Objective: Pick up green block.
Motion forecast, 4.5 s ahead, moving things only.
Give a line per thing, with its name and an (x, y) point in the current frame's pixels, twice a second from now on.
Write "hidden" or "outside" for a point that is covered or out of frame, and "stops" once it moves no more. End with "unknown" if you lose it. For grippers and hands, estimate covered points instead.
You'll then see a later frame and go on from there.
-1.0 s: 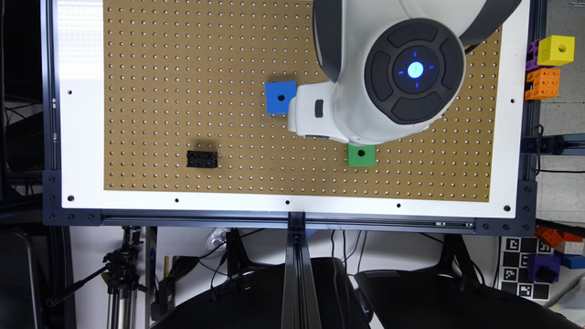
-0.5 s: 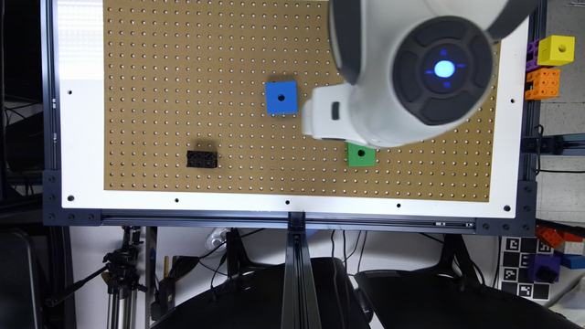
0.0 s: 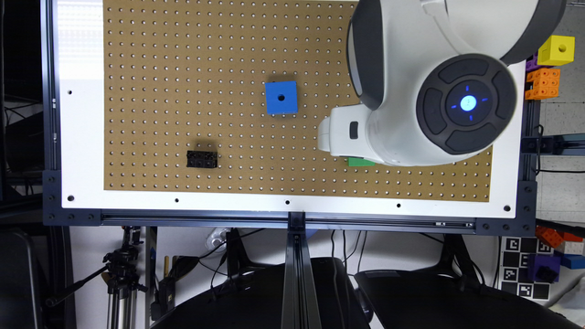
gripper: (367, 143) (361, 146) (359, 152) (361, 160) (361, 159) (360, 160) (361, 160) (368, 160) (369, 159) unknown

